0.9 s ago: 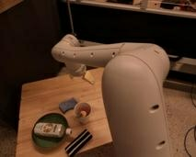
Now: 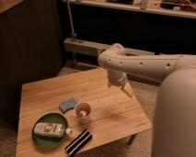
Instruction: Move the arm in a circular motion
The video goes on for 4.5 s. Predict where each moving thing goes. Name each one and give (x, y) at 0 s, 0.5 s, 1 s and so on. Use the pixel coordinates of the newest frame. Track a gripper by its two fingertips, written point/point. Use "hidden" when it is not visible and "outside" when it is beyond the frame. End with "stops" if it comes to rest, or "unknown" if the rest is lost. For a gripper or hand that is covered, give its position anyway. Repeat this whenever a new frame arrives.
robot's right gripper: (127, 95)/(108, 87) (134, 109)/(110, 101) (115, 120)/(88, 114) (87, 125)/(57, 121) (83, 116)/(55, 112) (91, 98)/(68, 94) (107, 88)/(88, 83) (130, 88)/(112, 81) (152, 98)/(132, 87) (160, 114)/(136, 101)

